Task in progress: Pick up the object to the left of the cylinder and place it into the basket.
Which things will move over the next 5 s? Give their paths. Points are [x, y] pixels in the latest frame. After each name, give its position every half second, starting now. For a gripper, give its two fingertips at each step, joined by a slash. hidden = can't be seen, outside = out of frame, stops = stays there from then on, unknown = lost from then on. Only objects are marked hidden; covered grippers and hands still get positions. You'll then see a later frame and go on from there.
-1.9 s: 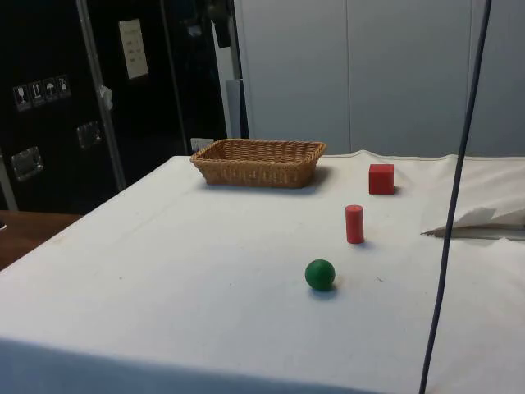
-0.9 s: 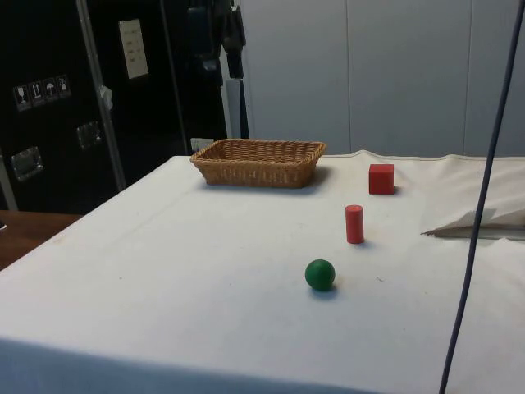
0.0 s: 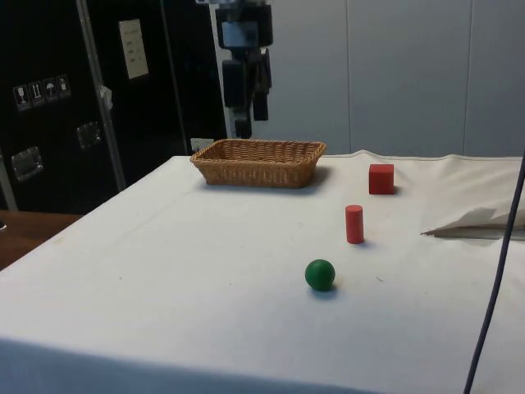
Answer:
black two-finger gripper: [244, 135]/[261, 118] [265, 160]/[280, 142] [288, 192]/[299, 170] [300, 221]/[310, 195] [304, 238]/[313, 211] [308, 254]/[317, 226] [313, 267]/[320, 238] [317, 280]/[324, 250] [315, 286]/[324, 257] [315, 288]/[323, 263] [312, 283]/[318, 265]

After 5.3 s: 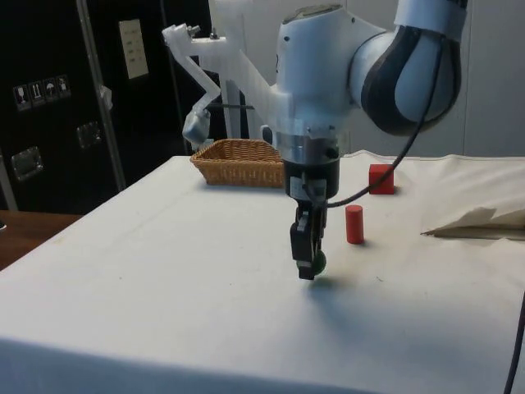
green ball: [311, 263] [294, 245] [280, 227] [268, 204] [253, 179] [241, 159] [235, 144] [236, 137] [237, 130] [241, 126] [246, 125]
black two-finger gripper: [306, 277]/[313, 258] [289, 259]/[296, 240] [275, 240]/[283, 223] [262, 216]/[271, 199] [246, 191]/[256, 175] [235, 171]/[244, 156] [228, 155]/[239, 141] [229, 147]/[240, 134] [230, 139]/[241, 128] [234, 134]/[245, 124] [239, 134]/[250, 123]

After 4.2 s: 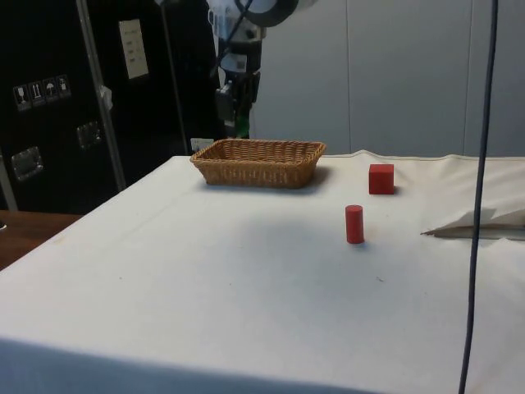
green ball: [239, 126] [244, 126] [248, 125] [253, 126] [256, 130] [259, 139] [262, 150] [265, 156] [266, 160] stops
black two-finger gripper: [231, 135]/[243, 124] [236, 134]/[248, 124] [242, 133]/[253, 123] [246, 134]/[257, 124] [249, 138]/[260, 128] [253, 148]/[264, 138] [255, 157]/[267, 148] [257, 163]/[270, 154] [254, 164]/[272, 151] [249, 156]/[269, 141] [244, 144]/[264, 129]

